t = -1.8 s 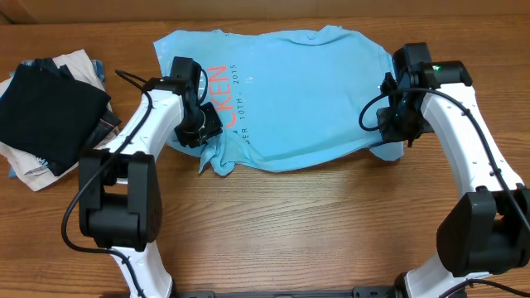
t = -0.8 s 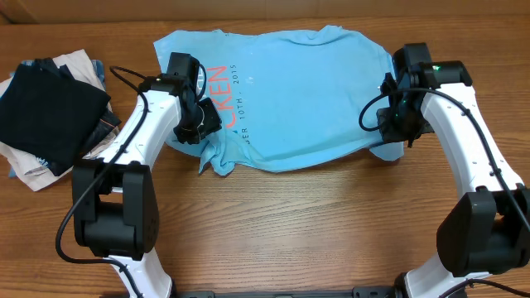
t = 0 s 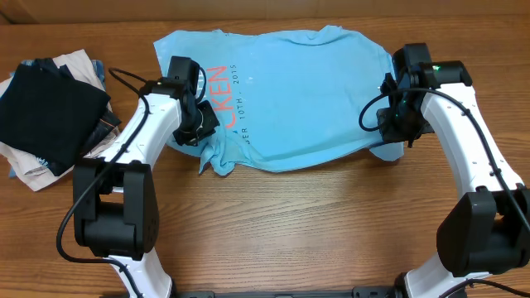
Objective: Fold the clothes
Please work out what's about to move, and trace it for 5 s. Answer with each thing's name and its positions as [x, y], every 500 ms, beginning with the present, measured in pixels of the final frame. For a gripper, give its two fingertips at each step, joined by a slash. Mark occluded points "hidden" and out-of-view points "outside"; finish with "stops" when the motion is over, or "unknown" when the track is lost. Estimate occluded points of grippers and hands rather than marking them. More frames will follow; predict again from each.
robot's left gripper: [205, 135]/[209, 133] [203, 134]/[203, 134] [165, 130]/[165, 130] stops
robot's right gripper: [395, 138]/[395, 138] [394, 134]/[394, 134] [393, 134]/[394, 134] [395, 117]/[416, 113] [373, 151]/[391, 150] [365, 163]/[376, 163] [365, 167]/[376, 168] [367, 167]/[375, 167] stops

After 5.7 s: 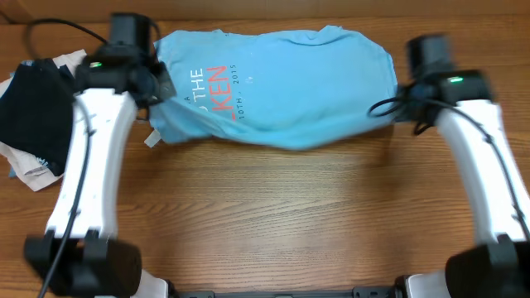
light blue printed t-shirt: [272, 86] [276, 95] [271, 118] [264, 107] [272, 59] [279, 70] [280, 91] [279, 111] [272, 127] [269, 133] [269, 126]
robot's left gripper: [152, 94]/[153, 94] [61, 52]/[61, 52] [26, 48]/[26, 47] outside outside [158, 84]/[158, 84] [167, 146]/[167, 146] [158, 188]/[158, 188] [148, 218]/[148, 218] [138, 216]/[138, 216] [142, 193]/[142, 193]
robot's right gripper: [411, 113]/[412, 113] [518, 53]/[518, 53] outside outside outside [446, 82]/[446, 82] [421, 148]/[421, 148] [432, 179]/[432, 179] [432, 190]/[432, 190] [451, 190]/[452, 190] [435, 169]/[435, 169]

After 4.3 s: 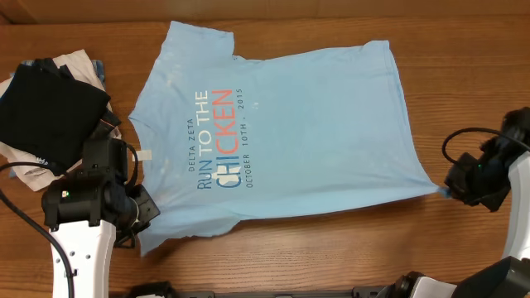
light blue printed t-shirt: [269, 137] [269, 127] [269, 124] [268, 121] [268, 118] stops
robot's left gripper: [139, 223]/[139, 223] [139, 196]/[139, 196] [145, 178]/[145, 178] [149, 162]/[149, 162] [148, 153]/[148, 153] [147, 147]/[147, 147] [147, 148]/[147, 148] [149, 145]/[149, 145] [150, 133]/[151, 132] [149, 127]/[151, 125] [148, 189]/[164, 178]
robot's right gripper: [451, 194]/[451, 194] [443, 176]/[443, 176] [433, 156]/[433, 156] [429, 144]/[429, 145] [425, 128]/[425, 128] [403, 131]/[403, 131] [413, 126]/[413, 126] stops

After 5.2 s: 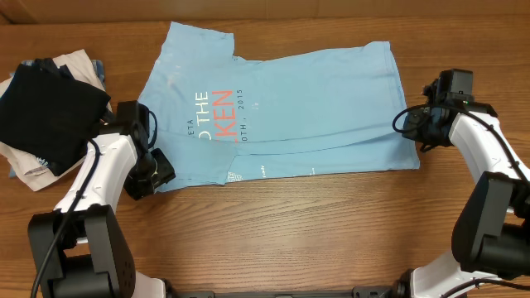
robot's left gripper: [147, 194]/[165, 183] [145, 187]/[157, 180] [154, 191]/[167, 185] [147, 193]/[159, 189] [151, 190]/[162, 185] [152, 188]/[164, 183] [151, 194]/[164, 189] [145, 189]/[147, 189] [125, 178]/[129, 176] [121, 184]/[132, 181] [121, 197]/[136, 192]

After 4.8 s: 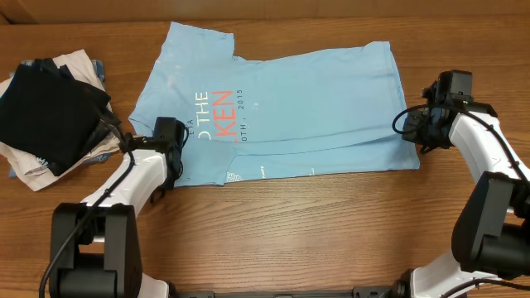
light blue printed t-shirt: [268, 115] [268, 115] [268, 115] [268, 115] [268, 115] [268, 115] [267, 134] [270, 141] stops
robot's left gripper: [124, 190]/[136, 186] [118, 202]/[137, 195] [118, 187]/[138, 180] [128, 176]/[150, 168] [161, 156]/[183, 148] [168, 171]/[189, 163] [151, 203]/[173, 198] [144, 205]/[165, 201] [157, 179]/[182, 171] [212, 161]/[235, 167] [231, 172]/[247, 185]
robot's right gripper: [412, 135]/[412, 135] [409, 136]/[415, 137] [410, 123]/[419, 125] [401, 137]/[421, 142] [396, 150]/[416, 156] [403, 166]/[405, 167] [413, 198]/[414, 199] [416, 208]/[416, 208] [424, 172]/[434, 178] [405, 161]/[415, 166] [404, 161]/[414, 166]

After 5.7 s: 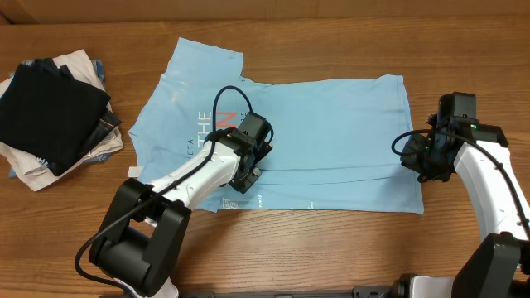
robot's left gripper: [231, 172]/[239, 178] [226, 174]/[235, 182] [228, 173]/[237, 182] [226, 176]/[236, 185] [226, 176]/[232, 181] [224, 174]/[225, 175] [229, 162]/[229, 162] [214, 155]/[228, 161] [207, 177]/[220, 182] [214, 187]/[223, 190] [208, 189]/[219, 192]
robot's right gripper: [403, 161]/[414, 166] [403, 162]/[414, 167] [403, 162]/[414, 167] [403, 162]/[415, 167] [403, 162]/[415, 167] [403, 162]/[415, 167] [403, 162]/[415, 168] [403, 162]/[415, 168] [405, 168]/[418, 174] [400, 176]/[408, 179] [398, 166]/[407, 170]

